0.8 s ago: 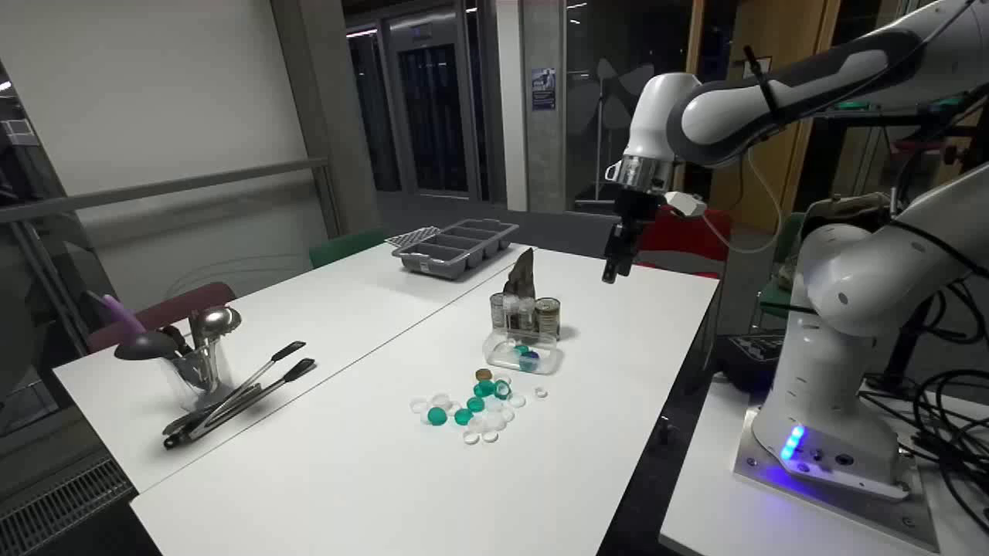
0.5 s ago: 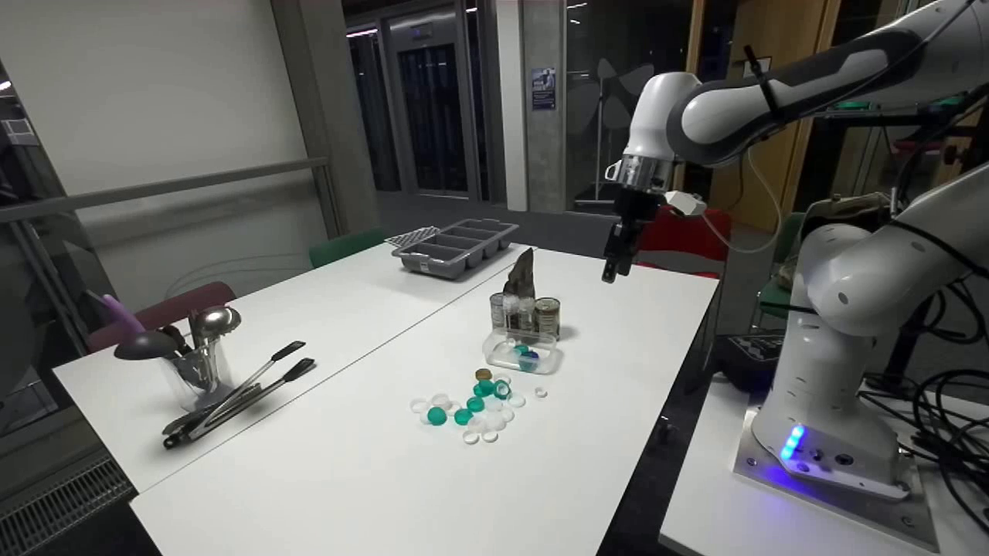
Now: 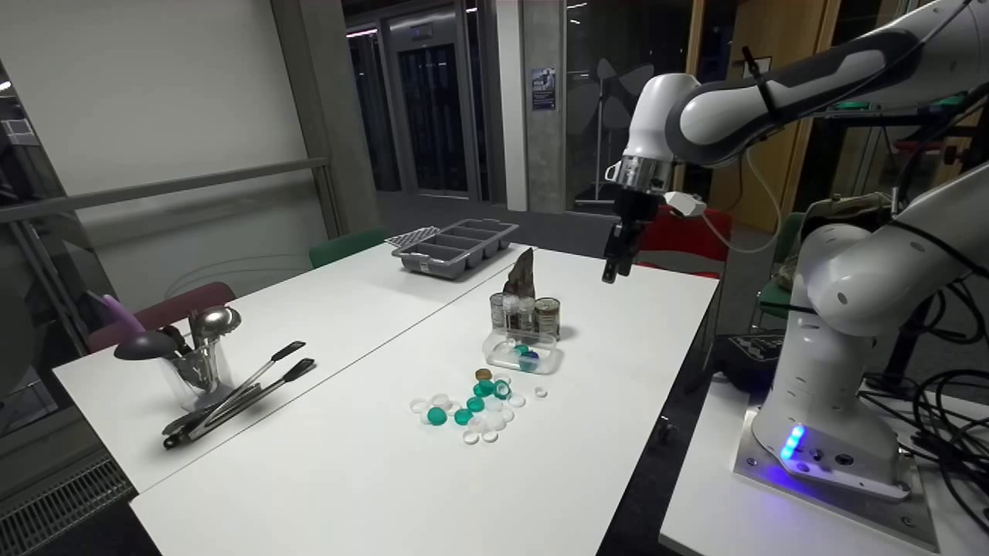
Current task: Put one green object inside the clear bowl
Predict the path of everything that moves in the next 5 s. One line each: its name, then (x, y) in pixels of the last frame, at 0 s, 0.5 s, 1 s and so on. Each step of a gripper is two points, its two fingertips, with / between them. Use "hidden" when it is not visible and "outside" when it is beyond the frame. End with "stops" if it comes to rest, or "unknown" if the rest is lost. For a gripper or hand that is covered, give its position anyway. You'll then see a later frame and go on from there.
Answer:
gripper: (622, 275)/(607, 282) (609, 276)/(591, 283) (568, 274)/(549, 282) (542, 290)/(522, 299) (542, 291)/(522, 300) (525, 315)/(505, 326) (504, 336)/(484, 346) (495, 354)/(473, 365) (493, 366)/(471, 378) stops

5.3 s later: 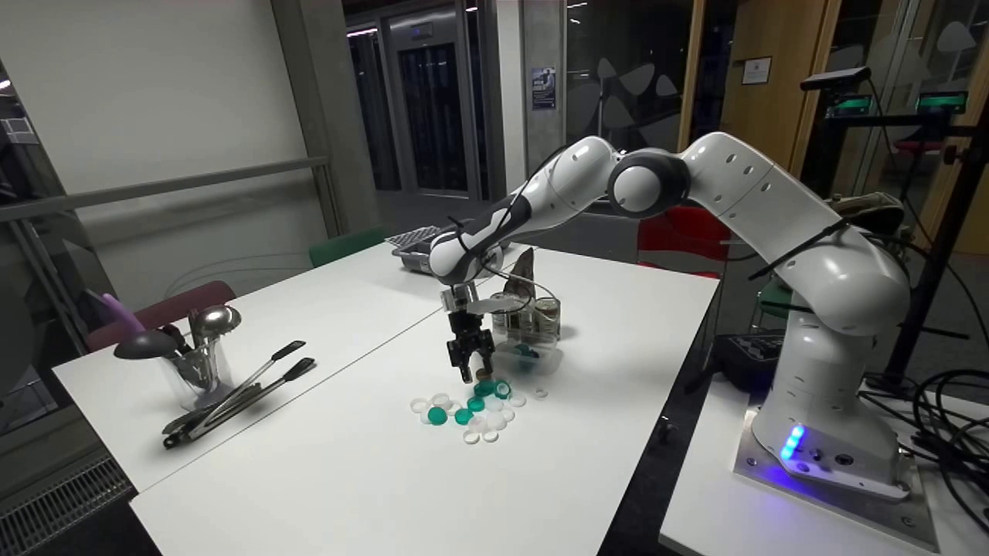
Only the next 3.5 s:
green bottle cap: (487, 388) (487, 388) (488, 388) (487, 378) (485, 363) (494, 350) (511, 339) (525, 330)
gripper: (491, 373)/(472, 383) (497, 375)/(475, 386) (497, 381)/(481, 389) (494, 384)/(485, 389) (488, 369)/(478, 373) (502, 341)/(492, 344) (525, 328)/(513, 328) (536, 327)/(516, 327)

